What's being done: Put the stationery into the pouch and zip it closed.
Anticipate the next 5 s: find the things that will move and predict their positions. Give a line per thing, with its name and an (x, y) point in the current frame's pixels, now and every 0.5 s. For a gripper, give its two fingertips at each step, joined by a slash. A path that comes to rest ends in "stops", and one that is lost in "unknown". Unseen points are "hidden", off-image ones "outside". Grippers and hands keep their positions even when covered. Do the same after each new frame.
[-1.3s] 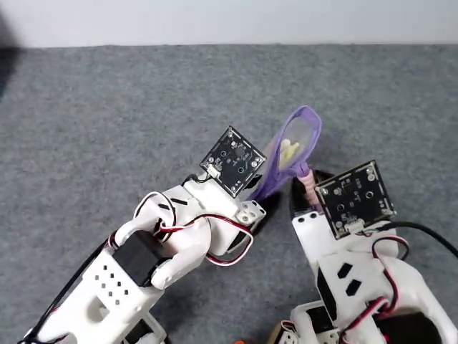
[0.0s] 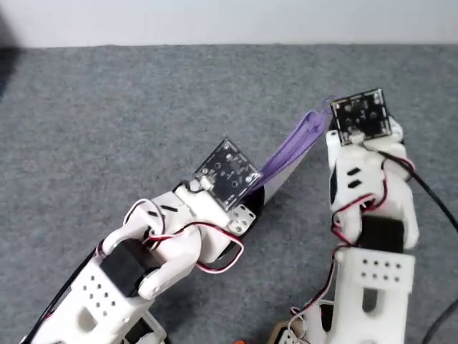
purple-edged mesh zipper pouch: (281, 163) (277, 165) (287, 168) (313, 198) (326, 223) (308, 230) stops
left gripper: (256, 182)/(263, 187) (248, 188)/(256, 194) (227, 186)/(251, 199) (167, 173)/(218, 185) (112, 163)/(165, 161) (102, 163)/(155, 157) (104, 172)/(156, 166) (98, 183)/(139, 178) (104, 198)/(108, 198) (141, 216)/(145, 216) (145, 222)/(149, 222)
right gripper: (333, 115)/(340, 113) (333, 111)/(339, 109) (349, 116)/(356, 114) (378, 136)/(384, 134) (411, 192)/(417, 191) (383, 208)/(391, 208) (349, 213)/(383, 212) (329, 211)/(369, 207) (324, 228)/(358, 229) (318, 226)/(329, 227) (318, 233)/(328, 234)

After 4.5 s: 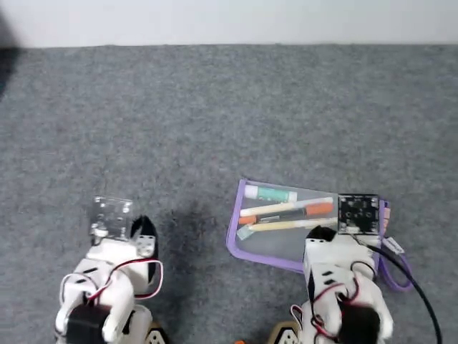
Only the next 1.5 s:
left gripper: (141, 216)/(145, 216) (145, 222)/(149, 222) (149, 228)/(153, 228) (152, 233)/(157, 233)
right gripper: (318, 226)/(329, 227) (318, 233)/(328, 234) (319, 240)/(327, 240) (320, 245)/(326, 245)

